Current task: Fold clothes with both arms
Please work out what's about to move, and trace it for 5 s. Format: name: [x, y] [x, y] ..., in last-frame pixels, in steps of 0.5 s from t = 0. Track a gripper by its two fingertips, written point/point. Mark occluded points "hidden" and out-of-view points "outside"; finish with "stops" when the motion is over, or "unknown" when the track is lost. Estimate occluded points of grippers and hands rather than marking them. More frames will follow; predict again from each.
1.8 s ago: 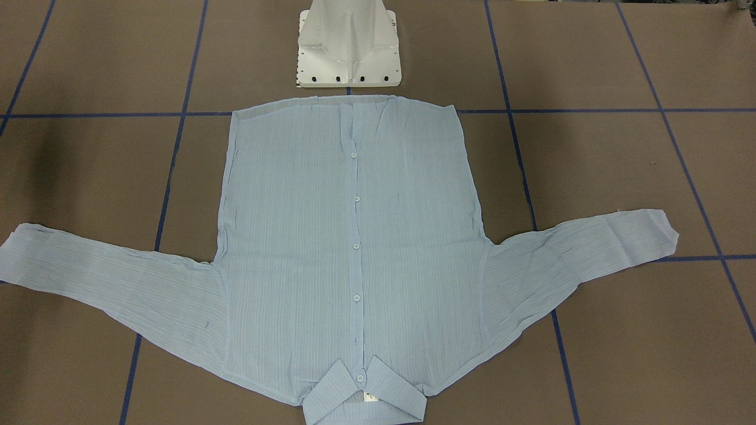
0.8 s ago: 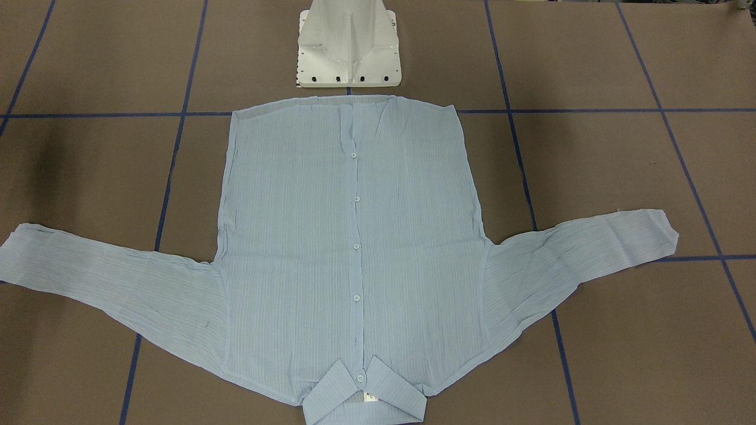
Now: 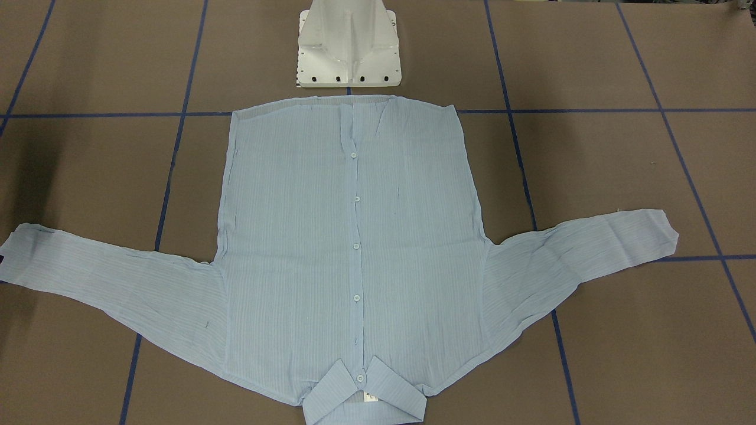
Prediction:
light blue button-up shirt: [348, 260] [348, 260] [348, 260] [350, 260] [354, 260] [357, 260] [362, 260] [369, 259] [374, 258] stops
robot's left gripper: outside outside outside outside outside outside outside outside outside/[748, 131] outside/[744, 130] outside/[741, 134]
robot's right gripper: [0, 263]/outside [3, 274]/outside [6, 272]/outside [11, 270]/outside [4, 271]/[2, 271] [40, 265]/[39, 265] [176, 254]/[176, 254] [303, 279]/[303, 279] [393, 280]/[393, 280] [420, 282]/[420, 282] [437, 279]/[421, 269]

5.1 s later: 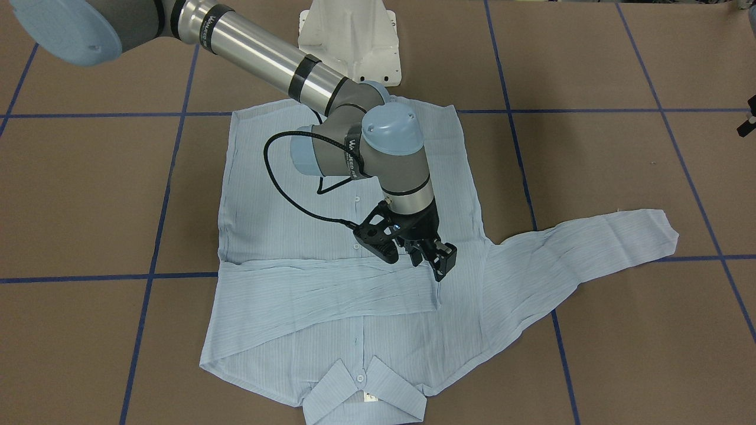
light blue button-up shirt: [376, 257] [376, 257] [376, 257] [376, 257] [376, 257] [374, 257] [373, 257] [371, 257] [366, 257] [360, 256] [354, 255]
robot's left gripper: outside/[738, 136] [739, 176]/[699, 167] [715, 217]/[678, 208] [692, 239]/[658, 230] [686, 240]/[655, 233] [676, 238]/[657, 234] [661, 236]/[661, 236] [635, 230]/[635, 230] [521, 219]/[521, 219] [380, 230]/[380, 230] [326, 230]/[317, 230]
robot's right gripper: [440, 279]/[421, 266] [443, 266]/[410, 246] [428, 249]/[395, 230] [415, 252]/[382, 234] [414, 252]/[382, 234] [416, 252]/[383, 234] [416, 251]/[383, 233] [343, 252]/[311, 236] [233, 255]/[199, 241] [185, 250]/[150, 237] [170, 232]/[136, 220]

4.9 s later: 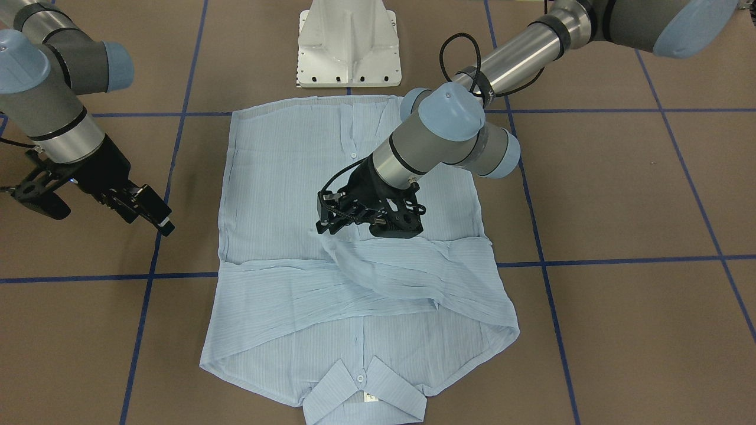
robot's left gripper: [325, 232]/[322, 231] [364, 221]/[335, 215] [423, 205]/[399, 199] [450, 193]/[427, 185] [455, 191]/[431, 183] [455, 191]/[431, 183] [455, 191]/[431, 183] [465, 191]/[442, 185] [482, 178]/[461, 174] [486, 133]/[463, 133] [463, 116]/[442, 119]
robot's right gripper: [170, 233]/[136, 221] [184, 222]/[151, 211] [247, 172]/[218, 160] [274, 121]/[245, 108] [255, 124]/[233, 113] [247, 125]/[225, 113] [242, 123]/[232, 118] [241, 117]/[241, 116] [245, 114]/[245, 114] stops

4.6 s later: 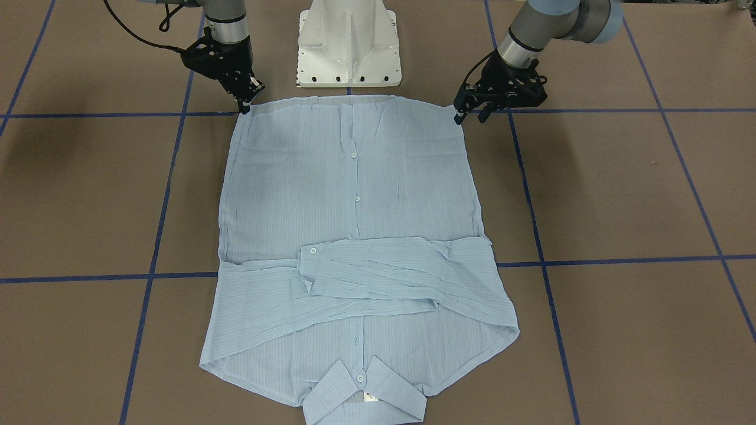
light blue button-up shirt: [354, 255] [354, 255] [354, 255] [354, 255] [354, 255] [354, 255] [354, 257] [355, 264] [357, 282] [358, 300] [359, 309]
robot's left gripper: [479, 124]/[457, 125] [459, 116]/[439, 119] [455, 117]/[439, 120] [457, 116]/[441, 120] [457, 114]/[444, 117] [447, 112]/[447, 112] [441, 107]/[441, 107] [469, 169]/[468, 169] [522, 269]/[522, 270] [526, 319]/[526, 319] [517, 324]/[517, 324]
robot's right gripper: [246, 114]/[246, 114] [248, 113]/[248, 113] [248, 115]/[248, 115] [250, 116]/[249, 116] [251, 115]/[250, 115] [251, 114]/[251, 114] [253, 110]/[253, 110] [249, 140]/[249, 140] [235, 226]/[235, 226] [239, 312]/[238, 312] [223, 347]/[223, 347]

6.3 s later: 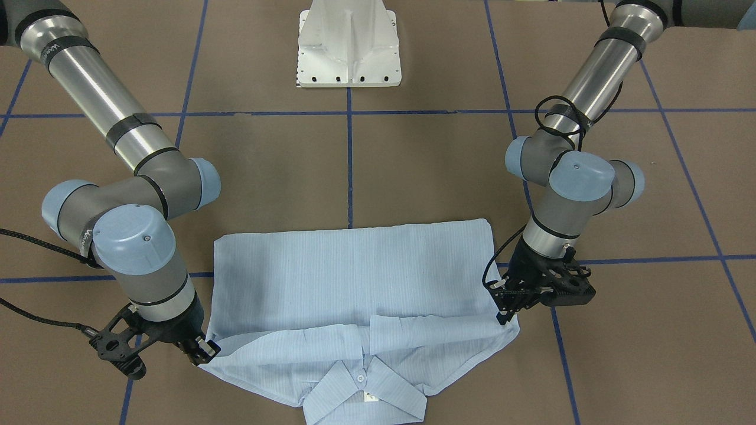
light blue button-up shirt: [358, 311] [357, 311] [357, 311] [357, 312] [357, 312] [357, 312] [356, 311] [352, 302] [346, 290] [324, 249] [303, 208]
robot's left gripper: [501, 323]/[501, 323] [506, 323]/[506, 323] [521, 322]/[500, 323] [527, 311]/[506, 311] [528, 310]/[507, 309] [528, 310]/[507, 309] [529, 309]/[508, 309] [528, 309]/[507, 309] [527, 309]/[506, 309] [518, 303]/[497, 302] [501, 260]/[481, 258]
robot's right gripper: [199, 361]/[199, 361] [206, 359]/[206, 359] [218, 360]/[208, 354] [238, 314]/[207, 294] [244, 267]/[213, 249] [238, 264]/[211, 248] [231, 263]/[218, 255] [228, 251]/[228, 251] [233, 180]/[233, 180] [234, 123]/[233, 123] [233, 76]/[233, 76]

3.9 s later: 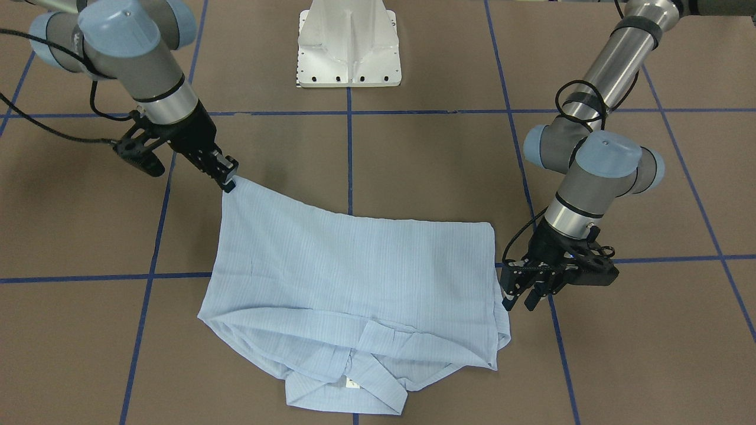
light blue button-up shirt: [348, 295] [327, 254] [306, 213] [290, 181] [285, 166] [285, 166] [288, 168] [296, 172] [305, 175] [322, 194] [340, 216]
robot's left gripper: [527, 309]/[506, 309] [520, 304]/[498, 304] [504, 268]/[484, 266] [469, 199]/[449, 195] [442, 171]/[422, 168] [430, 163]/[411, 159] [416, 159]/[399, 156] [410, 161]/[410, 161] [429, 177]/[428, 177] [454, 252]/[453, 252] [449, 308]/[449, 308]
robot's right gripper: [231, 190]/[231, 190] [235, 130]/[235, 130] [233, 81]/[233, 81] [228, 55]/[227, 55] [227, 42]/[226, 42] [240, 47]/[213, 35] [239, 56]/[206, 40] [238, 60]/[205, 44] [236, 65]/[204, 48] [234, 72]/[202, 54] [244, 89]/[213, 72]

